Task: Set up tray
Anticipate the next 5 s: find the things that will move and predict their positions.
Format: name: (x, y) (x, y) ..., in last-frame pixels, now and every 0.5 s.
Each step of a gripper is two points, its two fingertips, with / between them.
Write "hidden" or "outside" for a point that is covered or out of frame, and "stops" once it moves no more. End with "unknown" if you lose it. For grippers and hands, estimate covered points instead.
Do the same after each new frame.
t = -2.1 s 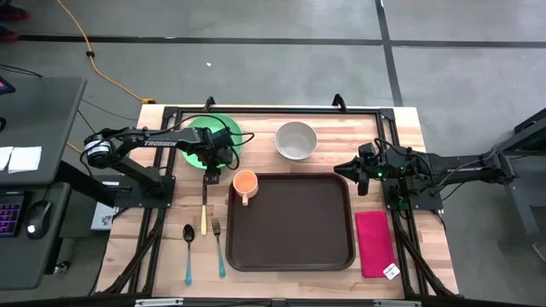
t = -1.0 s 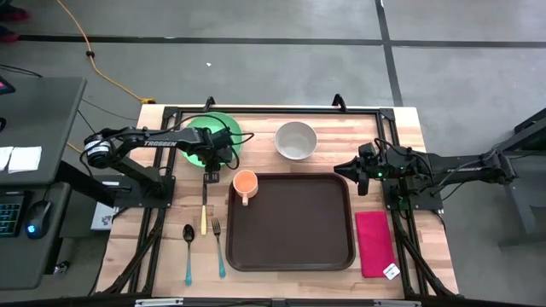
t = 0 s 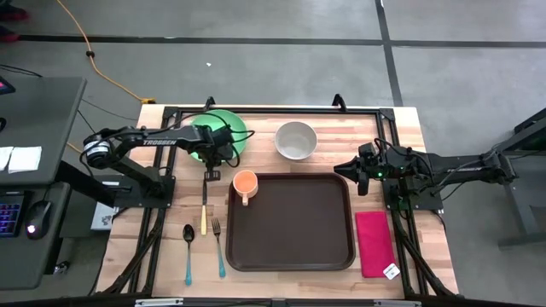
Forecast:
green plate: (216, 136) (214, 133) (212, 130) (209, 118) (208, 111) (213, 116) (221, 129) (234, 138) (250, 146) (262, 155) (267, 163)
robot's left gripper: (219, 165)/(219, 165) (217, 160)/(217, 160) (214, 154)/(214, 154) (208, 143)/(208, 143) (206, 139)/(206, 139) (211, 145)/(211, 145) (216, 159)/(216, 159) (226, 174)/(226, 174) (238, 181)/(238, 181) (250, 188)/(250, 188) (254, 198)/(254, 198)
robot's right gripper: (334, 170)/(334, 168) (334, 170)/(334, 169) (334, 170)/(334, 169) (334, 170)/(334, 169) (334, 170)/(334, 169) (334, 171)/(334, 169) (335, 171)/(335, 169) (335, 167)/(336, 164) (341, 164)/(341, 161) stops

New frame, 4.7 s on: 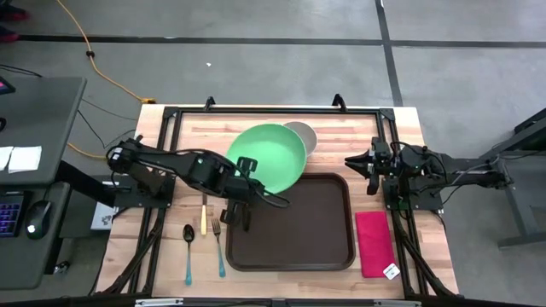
green plate: (266, 159) (267, 166) (275, 173) (286, 179) (293, 186) (296, 195) (298, 205) (299, 208) (300, 214) (297, 218) (293, 218)
robot's left gripper: (253, 192)/(253, 192) (256, 200)/(256, 200) (262, 206)/(262, 206) (273, 213)/(273, 213) (277, 217)/(277, 217) (278, 224)/(278, 224) (281, 236)/(281, 236) (282, 238)/(282, 238) (278, 245)/(278, 245) stops
robot's right gripper: (345, 163)/(345, 161) (345, 163)/(345, 161) (340, 168)/(341, 166) (337, 173)/(337, 171) stops

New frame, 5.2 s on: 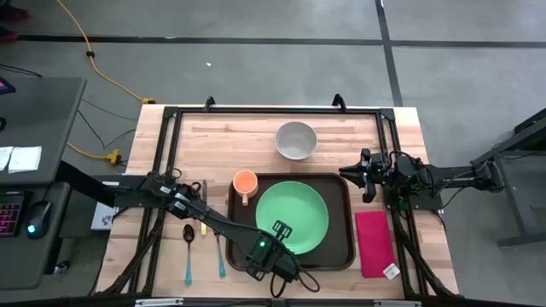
robot's left gripper: (275, 247)/(275, 247) (277, 247)/(277, 247) (276, 249)/(276, 249) (272, 253)/(272, 253) (270, 253)/(270, 253) (269, 253)/(268, 254) (268, 252)/(266, 254) (268, 252)/(266, 254) (269, 250)/(268, 252) (272, 239)/(270, 241) (276, 221)/(275, 224)

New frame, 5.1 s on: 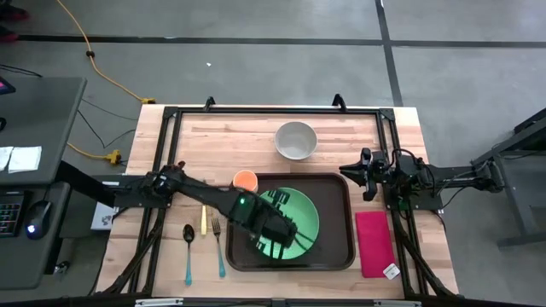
robot's left gripper: (278, 216)/(276, 218) (281, 191)/(280, 194) (285, 172)/(284, 175) (292, 148)/(292, 151) (287, 128)/(286, 131) (273, 117)/(273, 120) (277, 114)/(277, 116) (277, 119)/(278, 121) (278, 120)/(279, 122) stops

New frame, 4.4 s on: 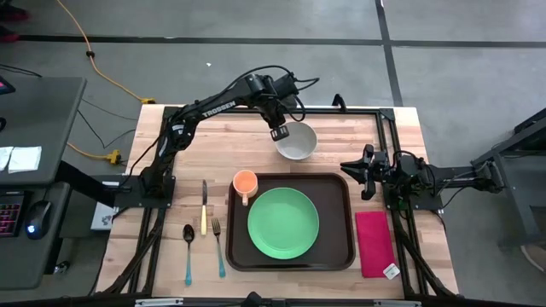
robot's left gripper: (279, 122)/(280, 125) (279, 120)/(281, 126) (276, 126)/(280, 131) (274, 130)/(278, 135) (273, 129)/(277, 134) (273, 132)/(277, 137) stops

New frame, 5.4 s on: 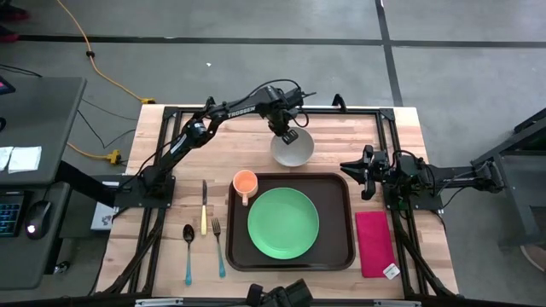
gray bowl: (292, 147) (293, 148) (293, 151) (291, 148) (290, 145) (289, 147) (287, 148) (285, 155) (285, 165) (285, 176) (284, 189)
robot's left gripper: (280, 135)/(280, 135) (281, 137)/(281, 137) (281, 138)/(281, 138) (278, 134)/(278, 134) (278, 134)/(278, 134) (277, 136)/(278, 136) (276, 137)/(277, 137) (274, 140)/(274, 140) (276, 150)/(276, 150) (277, 156)/(277, 157) (279, 174)/(279, 174)

